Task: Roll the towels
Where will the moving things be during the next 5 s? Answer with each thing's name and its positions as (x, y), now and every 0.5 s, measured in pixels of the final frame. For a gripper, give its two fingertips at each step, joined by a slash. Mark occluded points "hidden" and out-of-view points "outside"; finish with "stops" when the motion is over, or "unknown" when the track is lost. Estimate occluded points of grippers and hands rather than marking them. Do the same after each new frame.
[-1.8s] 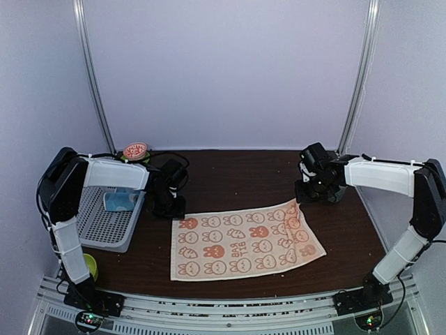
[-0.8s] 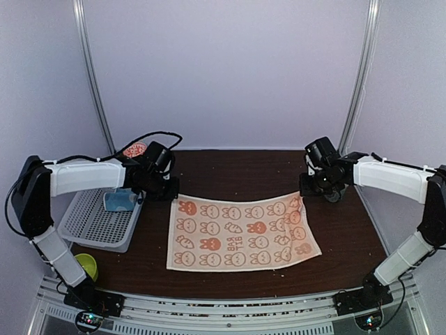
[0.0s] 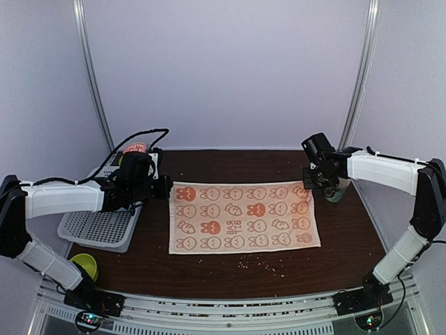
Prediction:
orange bunny-print towel: (242, 217) (242, 220) (243, 229) (243, 233) (244, 235) stops
robot's left gripper: (171, 184)/(171, 184) (171, 187)/(171, 187) (169, 208)/(169, 208) (167, 218)/(167, 218) (167, 225)/(167, 225) (163, 235)/(171, 237) (171, 217)/(183, 221) (194, 228)/(198, 228) (190, 224)/(197, 225) (201, 207)/(208, 208) (205, 204)/(212, 205)
robot's right gripper: (314, 181)/(314, 181) (317, 194)/(317, 194) (319, 207)/(319, 207) (318, 220)/(318, 220) (319, 227)/(319, 227) (311, 232)/(324, 232) (304, 222)/(316, 223) (300, 220)/(311, 224) (305, 211)/(318, 216) (314, 234)/(326, 241) (316, 240)/(328, 246)

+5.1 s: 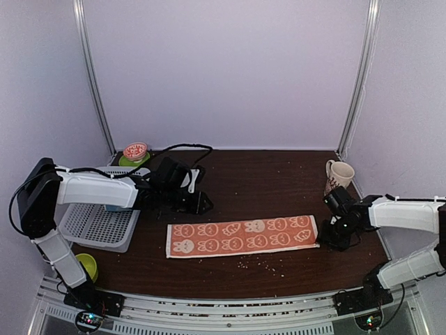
orange bunny-print towel: (243, 237) (247, 238) (259, 239) (258, 239) (259, 239) (266, 239) (258, 241) (248, 244) (242, 245) (241, 246) (238, 246)
robot's left gripper: (206, 206)/(212, 207) (207, 213)/(213, 213) (208, 213)/(214, 213) (209, 213)/(215, 214) (209, 214)/(214, 214) (205, 218)/(211, 218) (197, 222)/(203, 222) (190, 222)/(196, 223) (186, 227)/(192, 228) stops
robot's right gripper: (316, 241)/(328, 246) (313, 243)/(326, 245) (326, 237)/(341, 239) (324, 244)/(335, 248) (325, 243)/(327, 244) (333, 210)/(335, 210) (292, 218)/(294, 217) (253, 234)/(255, 233) (231, 239)/(233, 238) (226, 247)/(228, 246) (220, 251)/(221, 250)

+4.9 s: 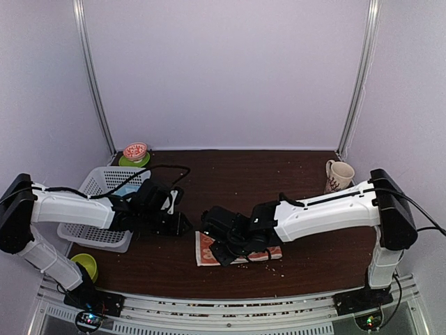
orange bunny-print towel: (238, 246) (238, 246) (238, 246) (238, 246) (238, 246) (238, 246) (236, 243) (233, 242) (229, 243) (226, 243) (225, 243)
robot's left gripper: (186, 228)/(192, 228) (186, 229)/(191, 229) (188, 229)/(199, 230) (195, 248)/(212, 245) (202, 251)/(216, 247) (207, 250)/(208, 250) (208, 237)/(208, 237) (202, 240)/(202, 240) (196, 243)/(196, 243) (191, 244)/(192, 244) (185, 243)/(193, 243)
robot's right gripper: (220, 250)/(221, 249) (211, 260)/(222, 252) (230, 229)/(249, 221) (258, 224)/(277, 221) (260, 223)/(279, 221) (262, 220)/(281, 218) (264, 221)/(283, 219) (263, 230)/(281, 228) (258, 240)/(271, 238) (263, 245)/(274, 243) (260, 243)/(277, 240)

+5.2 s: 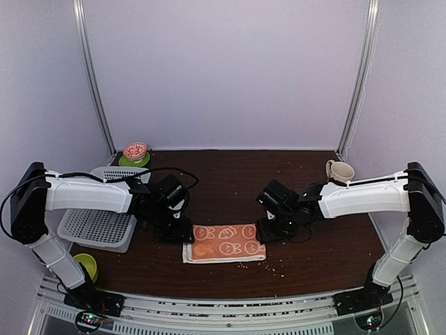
orange bunny-print towel: (224, 243) (224, 243) (224, 243) (226, 242) (251, 240) (270, 239) (267, 239) (263, 239) (259, 239) stops
robot's left gripper: (178, 240)/(194, 241) (208, 222)/(209, 222) (197, 234)/(197, 234) (199, 233)/(200, 233) (214, 239)/(214, 239) (237, 213)/(241, 213) (253, 232)/(255, 232) (253, 234)/(254, 234) (253, 235)/(254, 235) (251, 236)/(252, 236) (252, 219)/(258, 219)
robot's right gripper: (257, 237)/(275, 234) (257, 234)/(272, 234) (254, 241)/(267, 244) (255, 242)/(262, 246) (288, 232)/(289, 232) (302, 233)/(302, 233) (298, 232)/(299, 232) (287, 229)/(287, 229) (275, 235)/(279, 234) (267, 239)/(276, 238) (261, 239)/(276, 237)

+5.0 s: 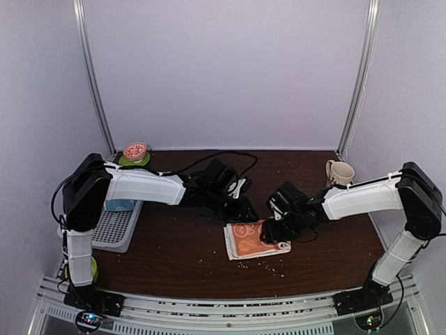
robot's left gripper: (252, 220)/(258, 220) (259, 214)/(263, 212) (268, 218)/(271, 215) (265, 228)/(268, 226) (262, 225)/(266, 223) (262, 225)/(265, 223) (261, 225)/(265, 223) (252, 225)/(258, 222) (269, 219)/(275, 216) (270, 225)/(274, 223) (268, 225)/(272, 223)
robot's right gripper: (261, 239)/(276, 237) (255, 238)/(274, 237) (254, 238)/(273, 236) (255, 239)/(275, 236) (270, 231)/(290, 230) (278, 230)/(292, 235) (273, 232)/(279, 233) (278, 236)/(279, 236) (278, 236)/(279, 236) (274, 237)/(283, 236) (277, 244)/(292, 244)

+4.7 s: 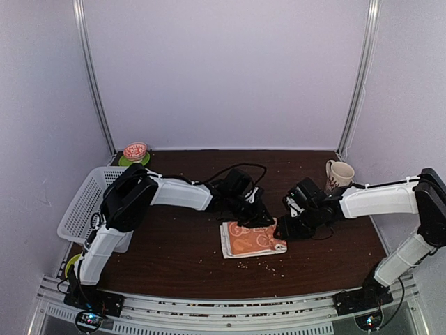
orange bunny-print towel: (253, 238) (253, 238) (253, 238) (253, 238) (253, 238) (263, 237) (276, 237) (275, 237) (271, 237) (267, 238) (261, 239)
robot's left gripper: (269, 225)/(273, 223) (268, 225)/(271, 223) (267, 225)/(271, 224) (266, 226)/(270, 224) (266, 226)/(270, 224) (264, 226)/(269, 224) (253, 226)/(259, 224) (252, 228)/(257, 226) stops
robot's right gripper: (274, 236)/(289, 236) (276, 246)/(292, 246) (277, 233)/(294, 236) (274, 228)/(287, 235) (270, 232)/(278, 236) (277, 235)/(277, 235) (299, 228)/(299, 228) (290, 228)/(291, 227) (283, 230)/(285, 229) (271, 232)/(282, 229) (265, 231)/(277, 229)

